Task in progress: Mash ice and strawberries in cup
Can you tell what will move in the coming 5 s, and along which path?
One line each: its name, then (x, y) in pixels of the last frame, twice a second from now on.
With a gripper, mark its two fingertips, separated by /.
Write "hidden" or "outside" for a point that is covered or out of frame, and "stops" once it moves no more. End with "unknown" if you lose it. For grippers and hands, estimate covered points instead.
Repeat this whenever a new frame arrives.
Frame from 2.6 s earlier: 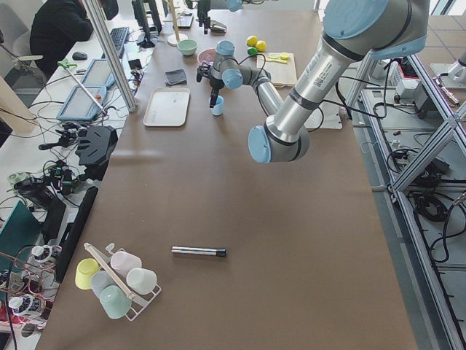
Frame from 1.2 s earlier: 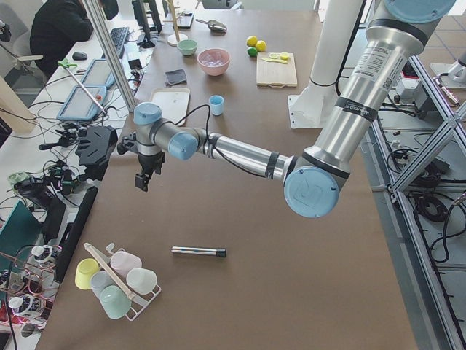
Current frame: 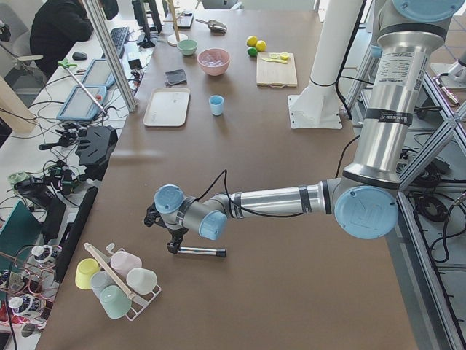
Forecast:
steel muddler with black tip: (199, 251) (199, 251) (199, 251) (199, 251) (199, 251) (199, 251) (198, 249) (196, 245) (193, 240) (181, 197) (175, 139)
robot's left gripper: (179, 248)/(188, 227) (179, 256)/(188, 235) (182, 258)/(191, 237) (185, 258)/(193, 237) (188, 261)/(195, 240) (189, 259)/(196, 243) (190, 259)/(196, 245) (193, 254)/(195, 247) (188, 243)/(191, 237) (159, 196)/(161, 189) (129, 119)/(130, 112)

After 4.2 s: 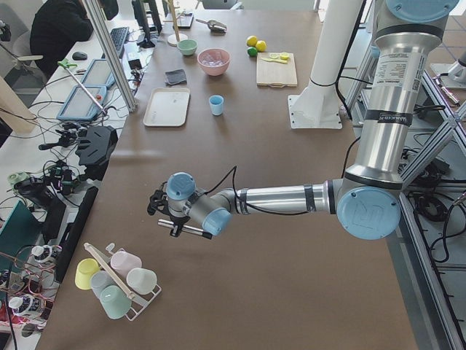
steel muddler with black tip: (185, 229) (179, 172) (173, 114) (172, 73) (184, 74) (197, 75) (206, 76) (208, 77) (209, 78) (208, 81) (209, 88)
robot's left gripper: (179, 231)/(181, 224) (142, 162)/(143, 155) (140, 98)/(141, 92) (169, 71)/(169, 66) (181, 69)/(182, 64) (197, 71)/(197, 66) (205, 77)/(205, 73) (208, 76)/(208, 72) (205, 79)/(205, 75) (205, 82)/(205, 77) (205, 88)/(205, 84)

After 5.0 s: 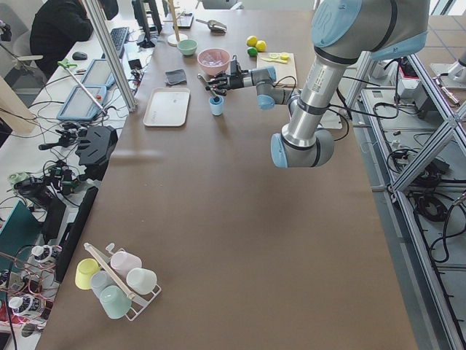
steel muddler with black tip: (209, 88) (209, 85) (210, 81) (209, 78) (209, 75) (201, 79) (178, 95) (176, 146) (184, 184) (194, 220) (193, 221)
robot's left gripper: (205, 89)/(205, 84) (207, 90)/(207, 86) (205, 81)/(205, 76) (204, 89)/(204, 85) (205, 92)/(205, 87) (199, 65)/(200, 60) (174, 95)/(175, 90) (170, 150)/(171, 145) (188, 201)/(190, 195) (188, 222)/(190, 216) (175, 220)/(179, 204)

